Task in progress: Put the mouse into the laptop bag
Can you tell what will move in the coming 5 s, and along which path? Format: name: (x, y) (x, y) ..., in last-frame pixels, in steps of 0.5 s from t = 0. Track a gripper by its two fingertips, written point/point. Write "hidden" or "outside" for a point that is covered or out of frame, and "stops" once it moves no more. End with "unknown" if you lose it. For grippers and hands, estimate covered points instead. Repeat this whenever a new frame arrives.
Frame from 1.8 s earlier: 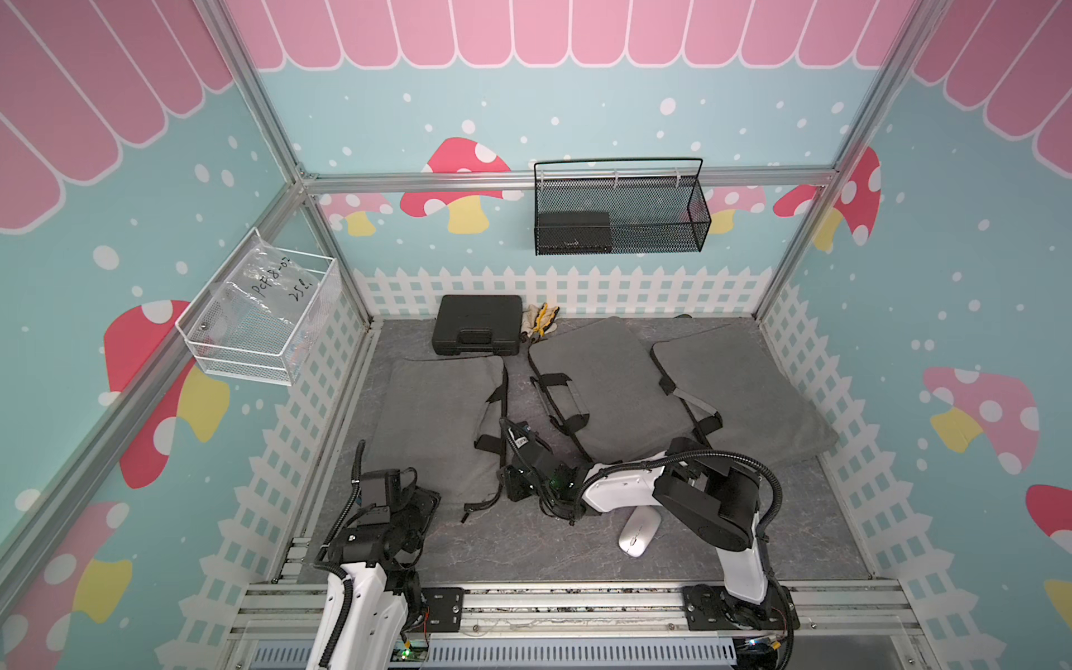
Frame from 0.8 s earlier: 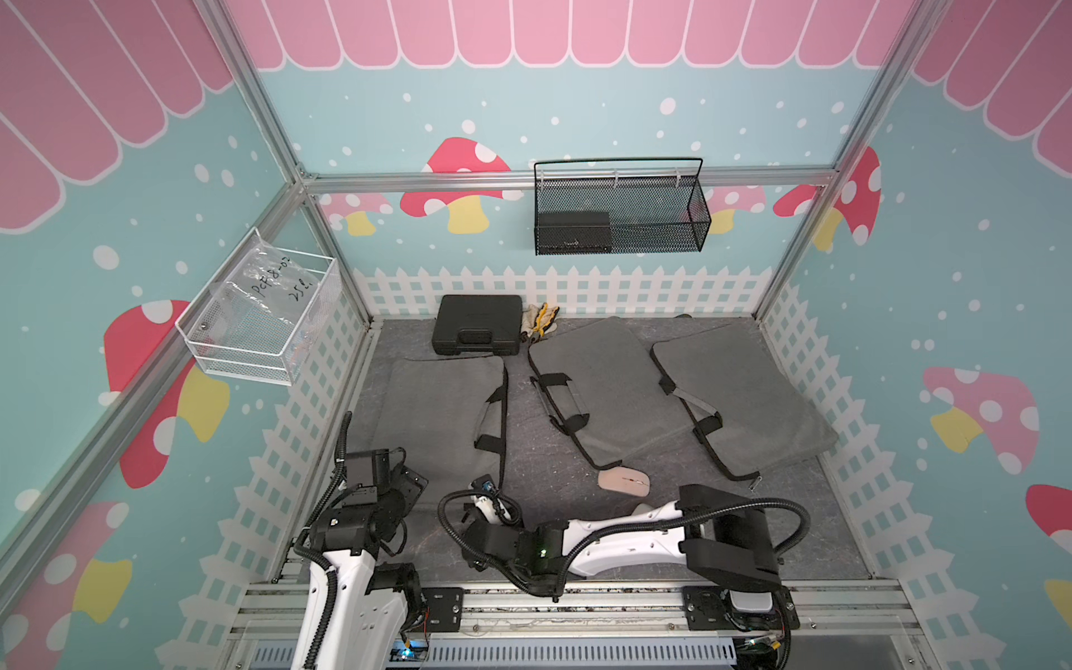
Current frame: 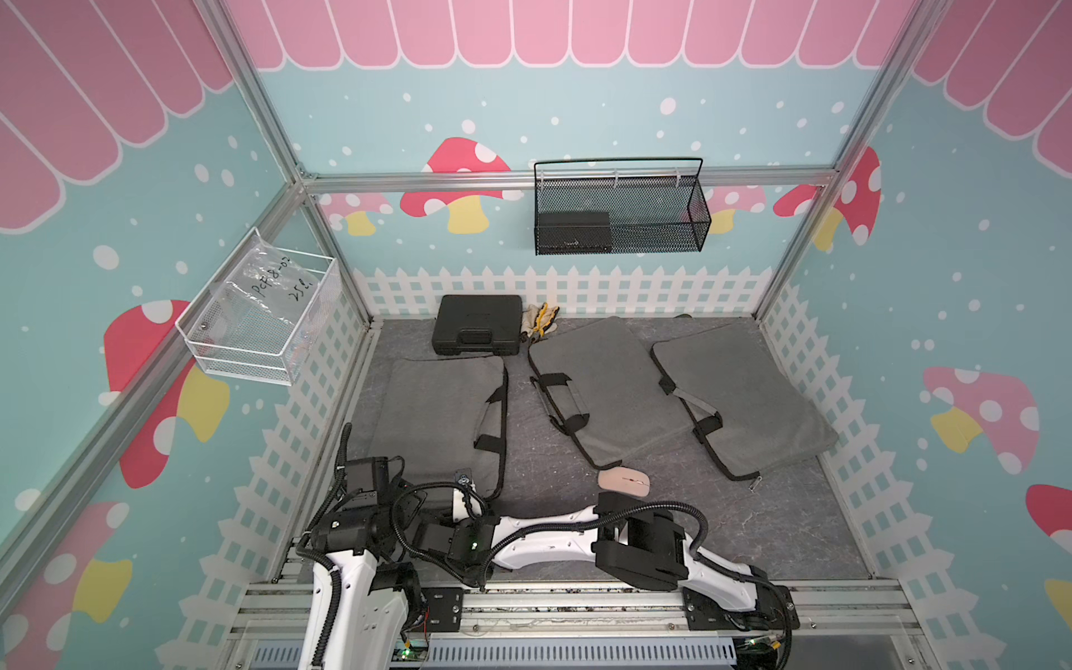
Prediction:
grey laptop bag with black handles: (437, 425) (438, 424) (441, 427) (448, 435) (462, 443) stops
robot's left gripper: (392, 532)/(415, 496) (397, 531)/(419, 495) (409, 537)/(430, 501) (425, 522)/(425, 522) (417, 526)/(426, 509) (428, 532)/(441, 502) (430, 520)/(430, 520) (434, 518)/(434, 518) (434, 517)/(434, 517) (424, 529)/(433, 509) (416, 531)/(430, 504)
robot's right gripper: (453, 511)/(478, 508) (474, 507)/(475, 506) (474, 521)/(474, 521) (480, 529)/(480, 529) (505, 531)/(505, 531) (478, 541)/(478, 541) (490, 547)/(490, 547) (515, 536)/(515, 536) (522, 532)/(522, 532) (521, 539)/(529, 534) (524, 536)/(552, 522)

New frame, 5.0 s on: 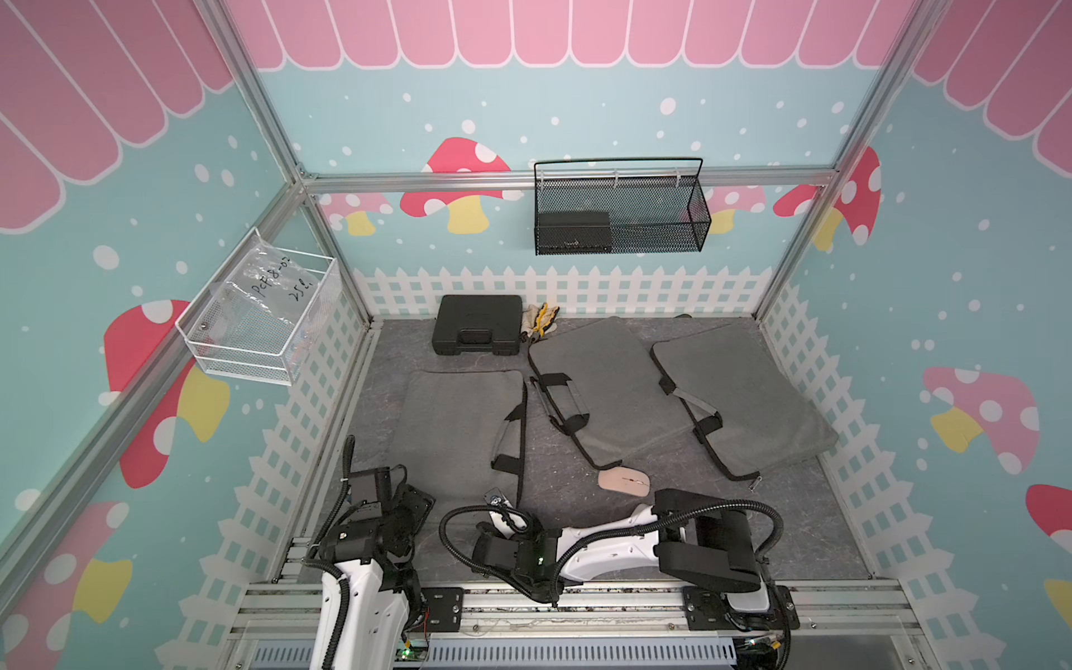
robot's left gripper: (416, 531)/(430, 504) (414, 528)/(430, 499) (415, 528)/(430, 499) (422, 525)/(437, 496) (432, 529)/(445, 499) (421, 522)/(436, 492) (420, 522)/(435, 492) (425, 529)/(439, 498) (427, 534)/(441, 503) (437, 541)/(453, 510) (454, 523)/(462, 509)
robot's right gripper: (522, 536)/(551, 521) (503, 532)/(528, 519) (505, 529)/(510, 525) (501, 540)/(505, 537) (501, 543)/(505, 539) (501, 550)/(516, 538) (509, 560)/(524, 545) (499, 557)/(509, 549) (503, 553)/(504, 553) (513, 548)/(515, 547) (526, 538)/(536, 531)

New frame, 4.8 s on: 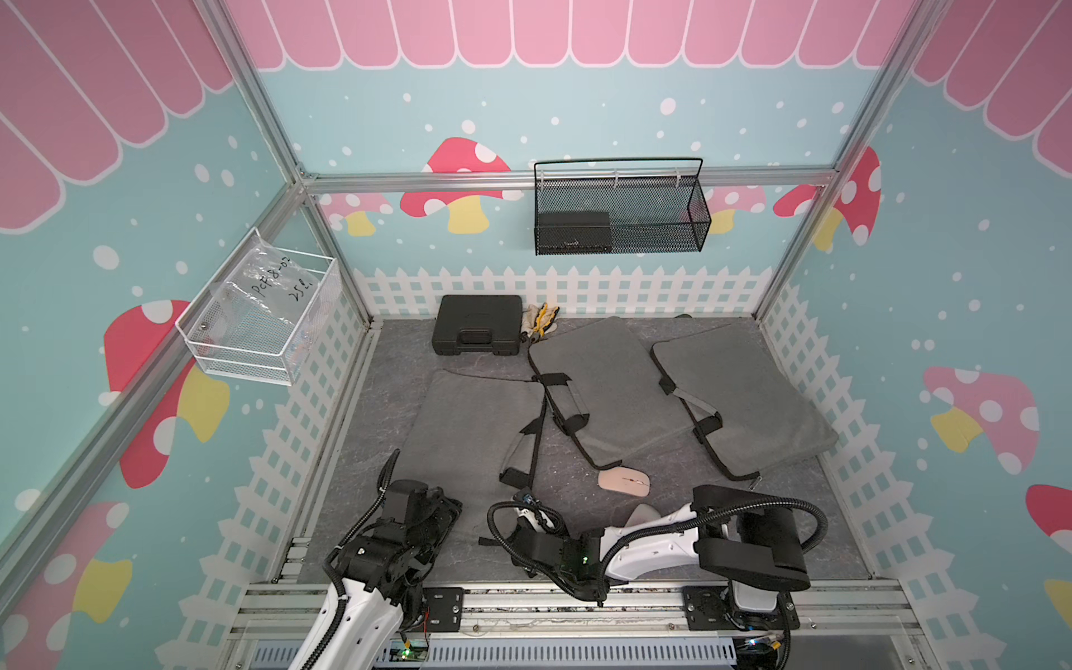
grey laptop bag with black handles: (469, 449) (477, 444) (477, 442) (477, 442) (477, 442) (474, 442) (468, 442) (461, 441) (453, 441) stops
robot's left gripper: (444, 534)/(460, 506) (465, 524)/(477, 507) (469, 521)/(484, 498) (467, 522)/(483, 499) (466, 521)/(480, 499) (460, 510)/(461, 509) (442, 514)/(446, 507) (430, 530)/(448, 504) (435, 534)/(453, 508) (444, 540)/(461, 511) (458, 527)/(459, 526)
robot's right gripper: (522, 535)/(526, 533) (527, 539)/(541, 529) (515, 537)/(535, 527) (527, 526)/(529, 525) (529, 537)/(529, 537) (533, 531)/(533, 531) (519, 529)/(519, 529) (476, 533)/(476, 533) (470, 534)/(470, 534) (465, 539)/(466, 539) (473, 544)/(473, 544)

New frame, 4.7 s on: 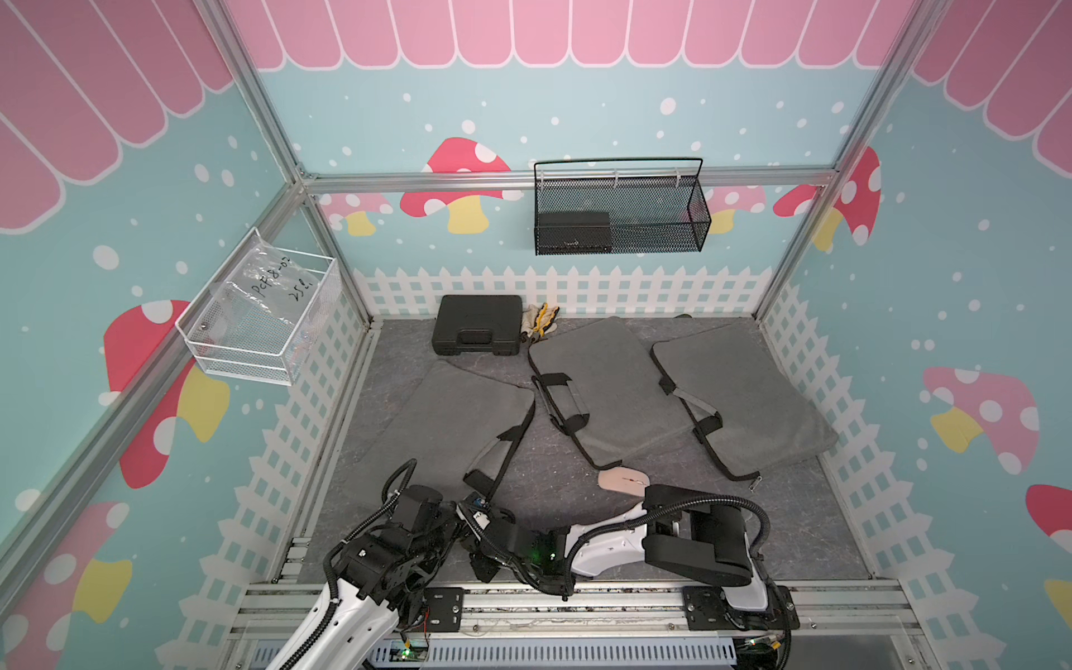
robot's left gripper: (451, 540)/(462, 520) (460, 524)/(461, 523) (457, 518)/(458, 517) (442, 521)/(443, 520) (417, 518)/(418, 517) (411, 515)/(412, 513) (406, 506)/(407, 505) (380, 485)/(407, 445) (427, 500)/(463, 468) (454, 530)/(482, 495) (469, 530)/(483, 505)
robot's right gripper: (463, 543)/(463, 543) (479, 536)/(479, 536) (488, 515)/(488, 515) (516, 479)/(516, 479) (542, 447)/(542, 447) (554, 449)/(554, 449) (560, 456)/(561, 456) (539, 487)/(539, 487) (507, 520)/(507, 520) (491, 535)/(491, 535) (484, 540)/(484, 539)

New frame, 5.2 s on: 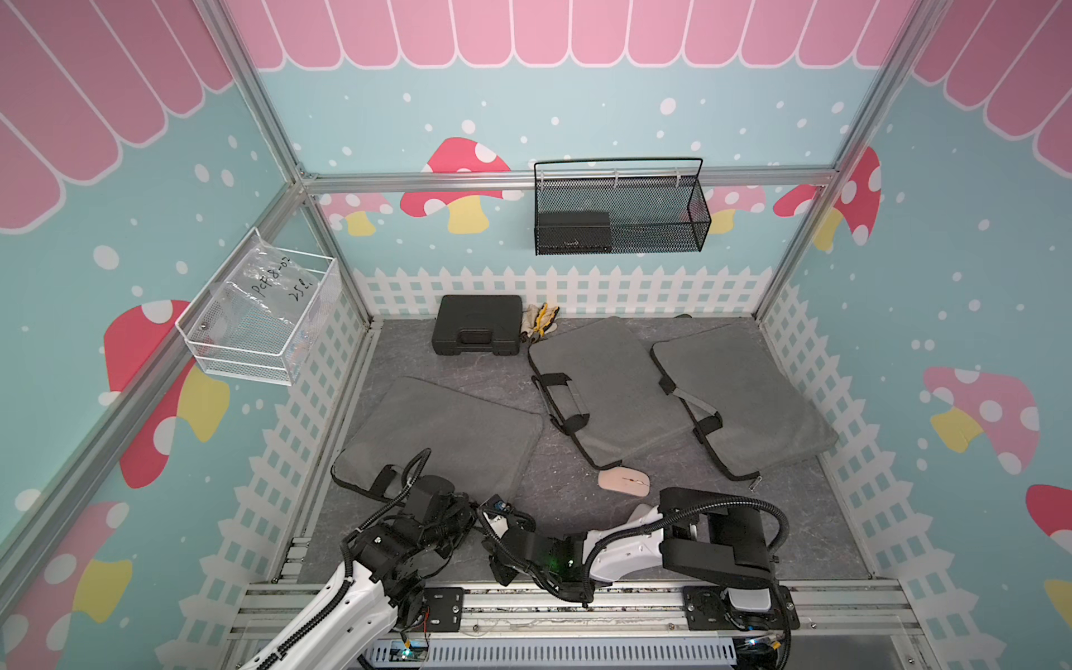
grey laptop bag with black handles: (440, 446) (440, 447) (439, 446) (437, 445) (435, 444) (435, 444) (434, 445) (430, 447) (440, 460) (450, 467) (456, 465)
robot's left gripper: (472, 521)/(479, 510) (476, 514)/(478, 510) (471, 524)/(486, 501) (469, 522)/(476, 512) (471, 516)/(473, 513) (461, 527)/(471, 512) (416, 525)/(442, 489) (402, 527)/(429, 489) (409, 521)/(434, 487) (402, 511)/(429, 477) (382, 477)/(415, 440)
robot's right gripper: (485, 545)/(485, 545) (508, 535)/(508, 535) (500, 532)/(500, 532) (482, 536)/(482, 536) (495, 519)/(495, 519) (508, 512)/(526, 503) (521, 468)/(548, 458) (517, 427)/(539, 423) (539, 448)/(539, 448) (533, 504)/(534, 504) (510, 515)/(537, 500)

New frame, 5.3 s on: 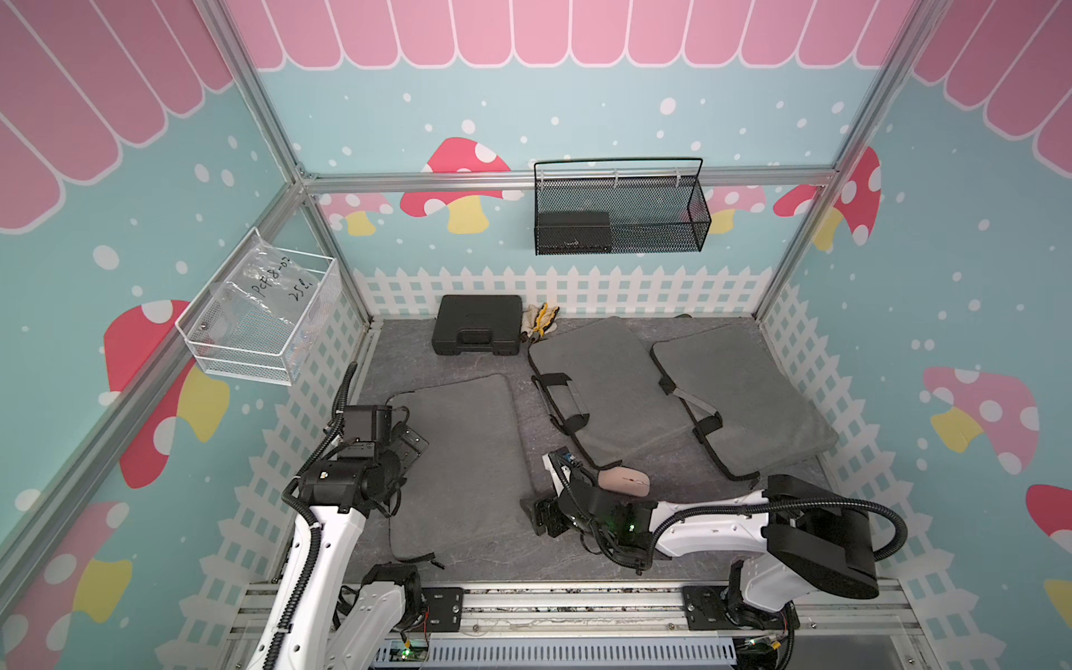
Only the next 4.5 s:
grey laptop bag with black handles: (459, 464) (445, 458) (422, 443) (413, 434) stops
pink computer mouse: (623, 481) (623, 481) (623, 481) hidden hidden hidden (621, 481) (608, 491) (583, 509) (578, 513)
robot's left gripper: (380, 479)/(413, 441) (408, 488)/(446, 458) (406, 475)/(440, 446) (410, 457)/(442, 429) (424, 441)/(458, 416) (491, 443)/(523, 431) (534, 456)/(565, 443) (565, 442)/(594, 430) stops
robot's right gripper: (522, 503)/(552, 490) (499, 511)/(518, 502) (473, 491)/(487, 486) (464, 486)/(478, 481) (472, 504)/(494, 493) (556, 475)/(592, 462) (610, 464)/(646, 462) (596, 473)/(630, 469) (570, 510)/(595, 501) (598, 475)/(626, 473)

